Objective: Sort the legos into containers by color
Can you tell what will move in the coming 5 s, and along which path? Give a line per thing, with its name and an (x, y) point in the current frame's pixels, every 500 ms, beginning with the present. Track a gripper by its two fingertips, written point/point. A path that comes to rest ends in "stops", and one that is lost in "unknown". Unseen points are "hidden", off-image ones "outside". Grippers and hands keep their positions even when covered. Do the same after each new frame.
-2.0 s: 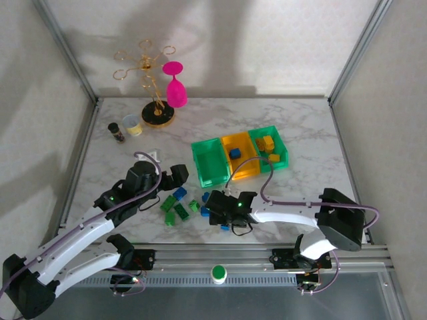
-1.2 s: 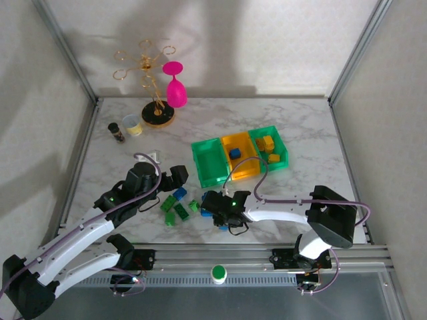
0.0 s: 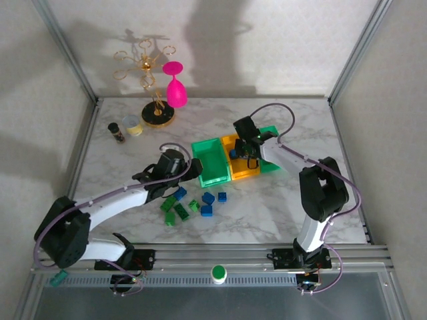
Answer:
green bin: (211, 162) (212, 162) (218, 156) (222, 152) stops
orange bin: (240, 155) (241, 155) (247, 151) (251, 148) stops
green bin with yellow bricks: (269, 149) (270, 148) (276, 147) (281, 146) stops
blue lego brick: hidden (241, 155) (246, 155) hidden hidden (250, 156) (250, 156) (250, 156) (250, 156) (250, 156) hidden
blue lego brick: (235, 153) hidden (245, 147) hidden hidden (246, 145) (246, 145) (246, 145) (246, 145) (246, 145) hidden
robot's left gripper: (181, 169)/(198, 164) (195, 165)/(205, 162) (203, 156)/(210, 155) (204, 142)/(215, 140) (188, 143)/(207, 140) (168, 156)/(190, 151) (164, 163)/(186, 158) stops
robot's right gripper: (241, 151)/(248, 152) (238, 152)/(245, 152) (239, 143)/(249, 145) (240, 134)/(253, 136) (220, 164)/(236, 163) (208, 196)/(226, 194) (219, 204)/(234, 203) (216, 196)/(228, 195) (212, 192)/(224, 192) (216, 192)/(223, 192) (228, 174)/(235, 174)

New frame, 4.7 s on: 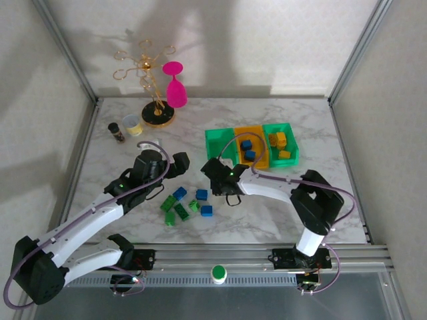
robot's left gripper: (162, 161)/(183, 156) (168, 159)/(189, 153) (174, 152)/(195, 146) (175, 154)/(196, 148) (175, 154)/(196, 148) (167, 152)/(188, 146) (155, 165)/(176, 158) (152, 171)/(173, 163) (150, 171)/(172, 163) stops
robot's right gripper: (218, 188)/(225, 188) (240, 160)/(247, 161) (249, 143)/(256, 144) (246, 140)/(252, 141) (244, 140)/(254, 141) (235, 135)/(247, 136) (212, 185)/(225, 181) (204, 195)/(218, 190) (200, 195)/(213, 188) (200, 200)/(213, 193) (194, 196)/(207, 188)

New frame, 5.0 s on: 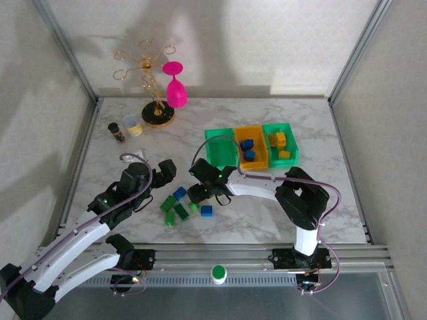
robot's left gripper: (148, 171)/(169, 163) (148, 171)/(169, 163) (148, 171)/(169, 163) (148, 171)/(170, 163) (149, 168)/(171, 159) (164, 161)/(185, 154) (173, 158)/(194, 153) (174, 159)/(195, 154) (170, 157)/(191, 152) (156, 170)/(177, 163) (150, 177)/(171, 169)
robot's right gripper: (194, 196)/(208, 189) (191, 193)/(204, 185) (191, 195)/(204, 187) (195, 194)/(203, 190) (200, 179)/(206, 176) (234, 147)/(241, 146) (247, 140)/(254, 141) (246, 136)/(255, 136) (235, 138)/(248, 138) (214, 195)/(228, 189) (209, 217)/(223, 207)

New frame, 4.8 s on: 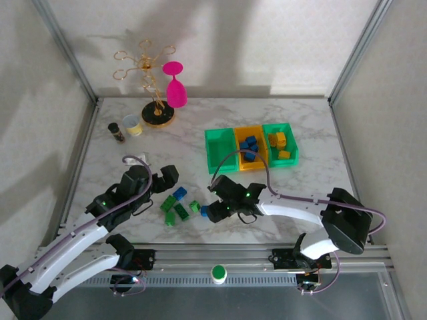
robot's left gripper: (151, 176)/(173, 169) (149, 177)/(171, 169) (148, 176)/(170, 168) (148, 176)/(170, 168) (158, 166)/(179, 160) (173, 156)/(195, 152) (175, 155)/(196, 151) (172, 154)/(194, 150) (166, 153)/(188, 149) (149, 166)/(171, 159) (139, 173)/(162, 164)
robot's right gripper: (211, 214)/(225, 205) (205, 214)/(218, 205) (202, 207)/(211, 200) (204, 205)/(210, 201) (221, 164)/(229, 163) (245, 145)/(253, 145) (248, 142)/(255, 143) (246, 140)/(255, 140) (237, 130)/(249, 130) (197, 168)/(211, 162) (190, 192)/(202, 183)

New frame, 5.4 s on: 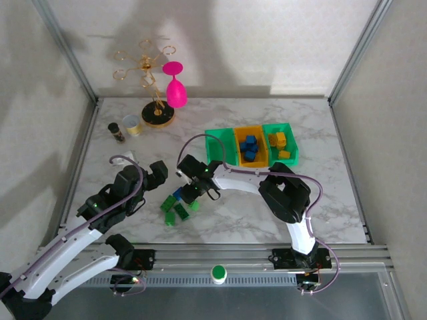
robot's left gripper: (137, 174)/(160, 164) (136, 174)/(159, 164) (135, 174)/(158, 164) (132, 173)/(154, 162) (129, 173)/(151, 162) (129, 172)/(151, 160) (129, 172)/(151, 161) (129, 172)/(151, 161) (133, 161)/(157, 152) (156, 156)/(180, 151) (160, 155)/(183, 150)
robot's right gripper: (186, 197)/(198, 187) (179, 197)/(191, 184) (171, 192)/(186, 178) (170, 193)/(183, 180) (169, 196)/(182, 182) (166, 191)/(178, 179) (172, 190)/(180, 181) (176, 187)/(180, 183) (192, 158)/(197, 156) (240, 136)/(245, 137) (250, 139)/(255, 139)

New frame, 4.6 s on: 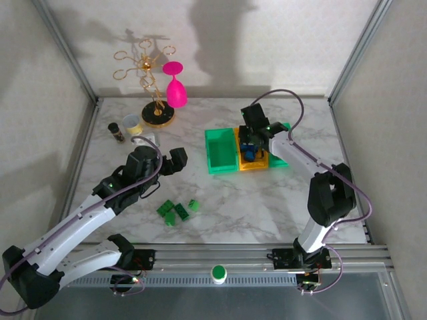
robot's left gripper: (158, 156)/(181, 151) (159, 155)/(183, 150) (159, 155)/(182, 150) (156, 154)/(180, 149) (144, 162)/(166, 155) (134, 173)/(156, 162) (134, 174)/(156, 164) (133, 174)/(155, 163) (133, 174)/(154, 163) (135, 173)/(157, 162) (148, 160)/(171, 152)
robot's right gripper: (245, 136)/(250, 136) (251, 137)/(256, 138) (249, 135)/(258, 136) (245, 128)/(261, 129) (212, 157)/(231, 153) (191, 193)/(207, 185) (192, 213)/(205, 204) (189, 209)/(201, 201) (191, 206)/(197, 202) (194, 196)/(200, 192) (213, 154)/(220, 153)

